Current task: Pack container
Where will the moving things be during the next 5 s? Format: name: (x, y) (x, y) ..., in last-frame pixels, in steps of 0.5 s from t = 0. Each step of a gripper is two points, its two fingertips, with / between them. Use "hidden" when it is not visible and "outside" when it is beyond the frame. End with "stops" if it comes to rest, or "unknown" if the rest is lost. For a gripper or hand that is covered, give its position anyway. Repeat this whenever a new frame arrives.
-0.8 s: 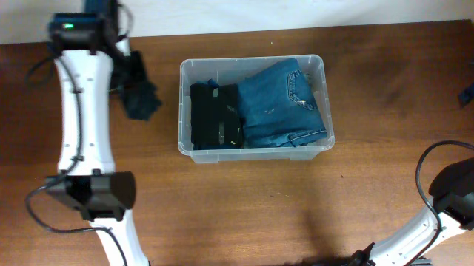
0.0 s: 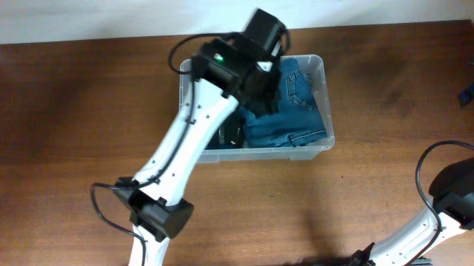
black folded garment: (261, 96) (261, 110) stops
robot's left gripper: (263, 88)/(264, 88) (256, 106)/(260, 107) (240, 98)/(277, 109) (211, 61)/(257, 71) (173, 43)/(221, 62) (91, 0)/(144, 10) outside (86, 70)/(137, 75) (103, 140)/(149, 141) (116, 164)/(158, 166) (118, 171)/(159, 173)

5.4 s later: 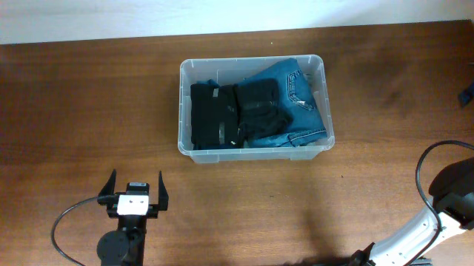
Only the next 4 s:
robot's right gripper: (463, 108)/outside (463, 107)/outside (442, 70)/outside (428, 64)/outside (364, 127)/(411, 126) (345, 149)/(386, 147) (343, 150)/(382, 150) (335, 158)/(372, 158) (335, 158)/(372, 158)

